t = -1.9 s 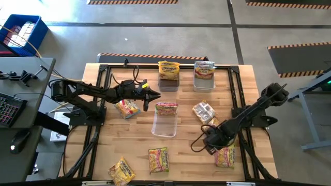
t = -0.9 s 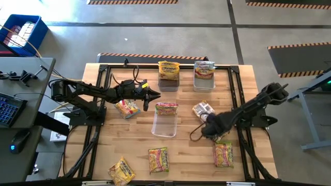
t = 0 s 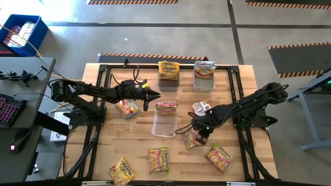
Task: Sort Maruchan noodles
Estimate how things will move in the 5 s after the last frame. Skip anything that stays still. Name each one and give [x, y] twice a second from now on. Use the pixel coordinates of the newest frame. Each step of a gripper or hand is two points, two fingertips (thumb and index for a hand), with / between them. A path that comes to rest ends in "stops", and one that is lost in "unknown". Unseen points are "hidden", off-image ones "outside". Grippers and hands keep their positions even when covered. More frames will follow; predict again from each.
green and pink noodle packet: [193, 137] [192, 137] [193, 137] [193, 136] [193, 137] [194, 137] [193, 136] [191, 131] [186, 126] stops
robot's left gripper: [160, 95]/[161, 96] [160, 95]/[161, 96] [160, 95]/[161, 96] [160, 95]/[161, 96] [160, 95]/[161, 96] [161, 95]/[161, 97] [161, 95]/[161, 97] [163, 97]/[163, 98] [173, 107]/[173, 111] [184, 113]/[184, 118] [185, 116]/[184, 121]
robot's right gripper: [201, 136]/[202, 134] [186, 127]/[188, 121] [187, 135]/[187, 131] [189, 130]/[189, 130] [190, 127]/[190, 126] [188, 132]/[189, 126] [189, 130]/[189, 130] [188, 120]/[188, 120] stops

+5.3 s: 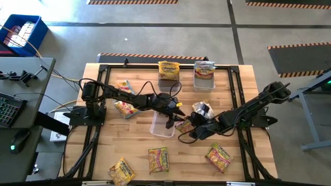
green and pink noodle packet: [186, 125] [185, 124] [184, 122] [182, 120] [181, 118] [178, 117] [169, 111] [166, 107] stops
robot's left gripper: [185, 116]/[184, 120] [185, 117]/[184, 120] [184, 119]/[184, 119] [185, 114]/[185, 114] [184, 112]/[184, 112] [177, 109]/[176, 111] [168, 100]/[167, 106] [166, 95]/[165, 102] [166, 100]/[166, 107] [166, 104]/[165, 105] [162, 111]/[162, 111]
robot's right gripper: [187, 117]/[187, 117] [185, 117]/[185, 117] [189, 117]/[190, 115] [192, 123]/[194, 114] [184, 122]/[185, 116] [183, 120]/[183, 117] [173, 113]/[172, 110] [171, 106]/[171, 103] [170, 105]/[170, 102] [170, 106]/[170, 100] [180, 99]/[181, 94]

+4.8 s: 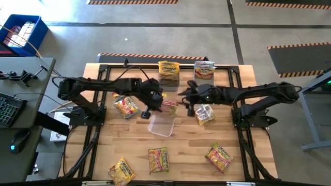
robot's left gripper: [162, 110]/[162, 110] [163, 112]/[163, 112] [164, 114]/[164, 114] [166, 110]/[165, 113] [169, 106]/[168, 109] [169, 104]/[168, 108] [160, 104]/[160, 107] [151, 114]/[151, 114] [155, 121]/[155, 121] [158, 122]/[158, 122] [146, 120]/[146, 120]
robot's right gripper: [176, 102]/[177, 96] [180, 98]/[181, 95] [180, 98]/[180, 95] [179, 99]/[180, 96] [177, 103]/[178, 101] [177, 107]/[177, 105] [183, 111]/[183, 110] [183, 110]/[183, 110] [183, 106]/[183, 106] stops

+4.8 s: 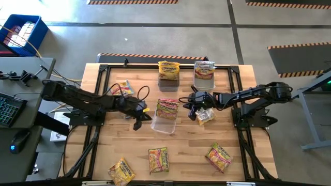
yellow and silver noodle packet: [204, 113] [204, 113] [204, 113] [204, 112] [203, 111] [200, 112] [196, 113] [190, 113] [184, 113] [181, 113] [177, 103]
robot's left gripper: [151, 119]/[151, 119] [150, 124]/[150, 124] [153, 127]/[153, 127] [151, 125]/[151, 125] [152, 117]/[152, 117] [152, 116]/[152, 116] [156, 103]/[156, 104] [166, 105]/[165, 111] [176, 113]/[174, 119] [177, 113]/[175, 119] [174, 105]/[174, 106]
robot's right gripper: [183, 106]/[183, 106] [180, 107]/[180, 107] [178, 105]/[178, 105] [186, 109]/[186, 106] [203, 125]/[204, 117] [201, 121]/[201, 115] [194, 121]/[194, 121] [188, 119]/[188, 119] [182, 121]/[182, 121] [178, 118]/[178, 118] [179, 110]/[179, 107]

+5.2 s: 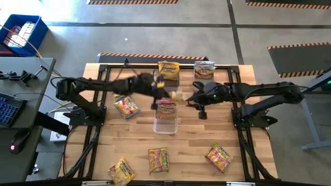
yellow and silver noodle packet: [175, 96] [171, 80] [169, 76] [170, 78] [170, 79] [170, 79] [169, 80] stops
human hand: outside outside [143, 185]/[146, 180] [144, 184]/[148, 178] [147, 182]/[152, 177] [146, 182]/[154, 174] [145, 181]/[154, 173] outside outside outside outside
robot's left gripper: [171, 95]/[171, 95] [164, 75]/[164, 75] [165, 75]/[165, 75] [166, 76]/[166, 76] [167, 75]/[167, 78] [172, 72]/[172, 74] [175, 65]/[175, 66] [169, 64]/[169, 64] [151, 77]/[151, 77] [134, 93]/[135, 94] [128, 108]/[131, 111]
robot's right gripper: [186, 105]/[186, 101] [194, 92]/[194, 92] [189, 94]/[189, 94] [185, 98]/[185, 98] [184, 99]/[184, 99] [175, 98]/[175, 98] [162, 100]/[162, 100] [160, 99]/[160, 99] [172, 93]/[172, 93] [190, 83]/[190, 83] [191, 86]/[191, 86]

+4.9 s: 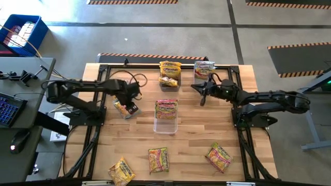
light blue noodle packet: [127, 107] [128, 113] [129, 113] [129, 113] [129, 112] [137, 103] [144, 92] [149, 89] [149, 89] [147, 91] [145, 90]
robot's left gripper: [128, 105]/[131, 108] [131, 113]/[133, 116] [133, 101]/[135, 104] [132, 104]/[134, 107] [134, 103]/[134, 104] [138, 95]/[138, 95] [142, 86]/[142, 86] [146, 83]/[146, 83] stops
robot's right gripper: [191, 85]/[191, 85] [191, 86]/[191, 86] [191, 86]/[191, 86] [191, 86]/[191, 86] [190, 88]/[190, 88] [187, 87]/[187, 87] [164, 94]/[166, 89] [150, 92]/[152, 85] [147, 91]/[150, 84] [147, 92]/[148, 87] [148, 90]/[148, 88]

